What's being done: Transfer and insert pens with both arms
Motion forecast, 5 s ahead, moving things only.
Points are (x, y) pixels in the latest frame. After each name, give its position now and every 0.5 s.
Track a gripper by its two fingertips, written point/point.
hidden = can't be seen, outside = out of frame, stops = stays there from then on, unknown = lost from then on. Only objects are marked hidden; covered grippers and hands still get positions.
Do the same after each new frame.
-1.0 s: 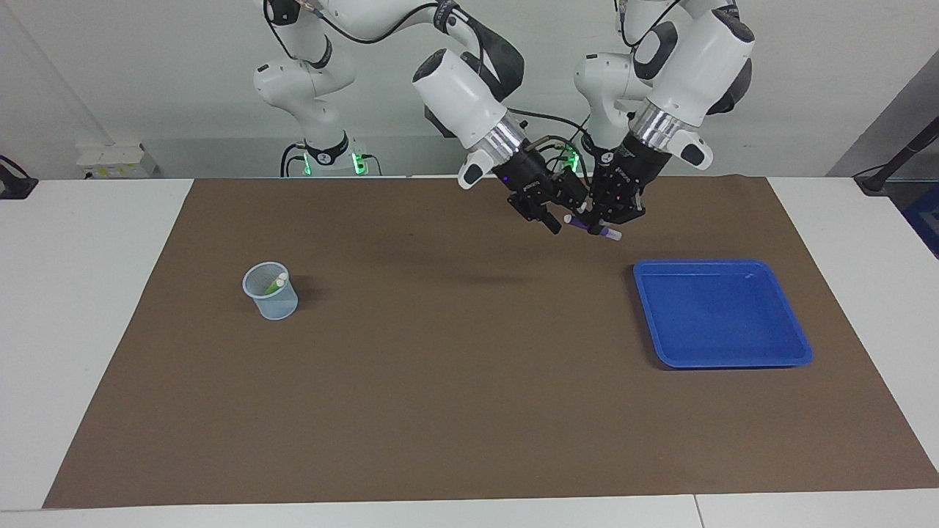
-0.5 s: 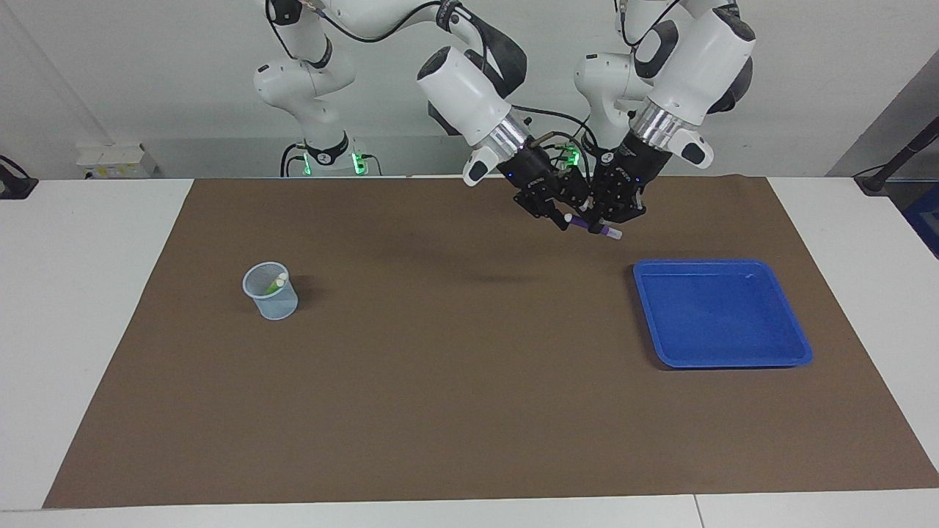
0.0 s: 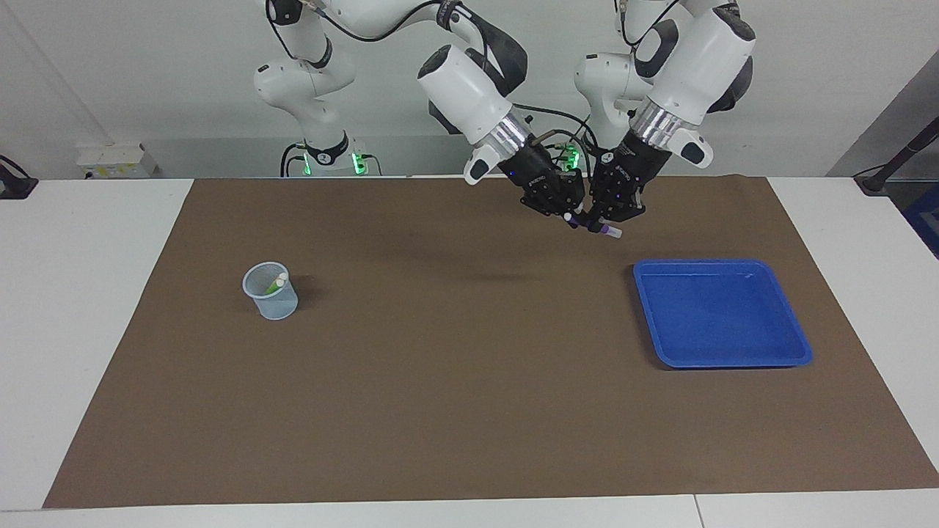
purple pen: (593, 226) (590, 228) (577, 239) (513, 266) (399, 275) (277, 264) (264, 276) (264, 282) (270, 284) stops
robot's left gripper: (593, 231)/(590, 225) (594, 231)/(590, 225) (608, 236)/(589, 209) (616, 226)/(618, 202) (646, 211)/(671, 199) (676, 207)/(713, 201) (703, 203)/(742, 200) (704, 204)/(744, 201) (697, 207)/(742, 206) (708, 199)/(757, 200) (698, 200)/(748, 202)
robot's right gripper: (578, 226)/(586, 223) (579, 225)/(586, 223) (569, 236)/(576, 234) (508, 269)/(516, 268) (393, 282)/(402, 280) (277, 269)/(287, 266) (260, 287)/(269, 283) (259, 289)/(268, 285) (238, 283)/(275, 268) (232, 225)/(283, 210) (229, 186)/(283, 173)

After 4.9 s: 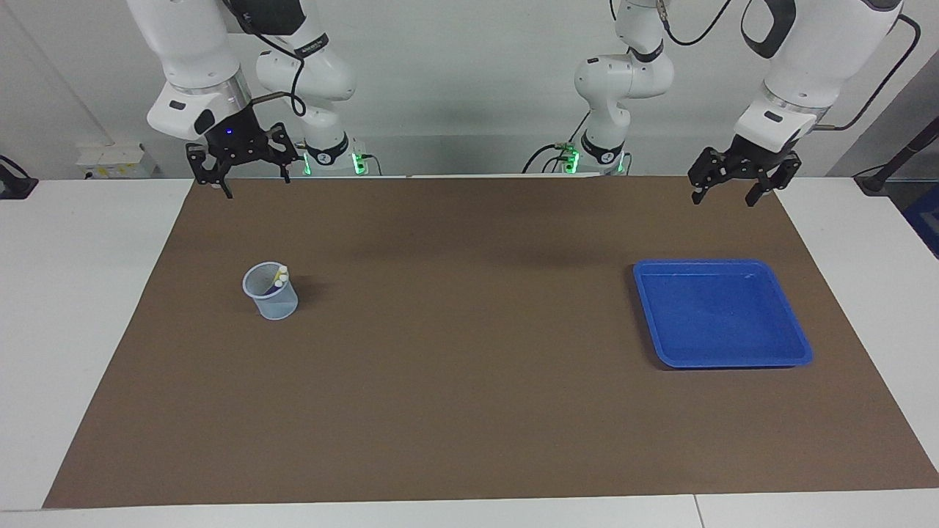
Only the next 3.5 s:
robot's right gripper: (231, 195)/(285, 181) (238, 192)/(291, 176) (241, 203)/(295, 188) (249, 199)/(304, 186) (237, 200)/(292, 188) (235, 200)/(291, 188) (230, 192)/(286, 184) (217, 192)/(273, 185)

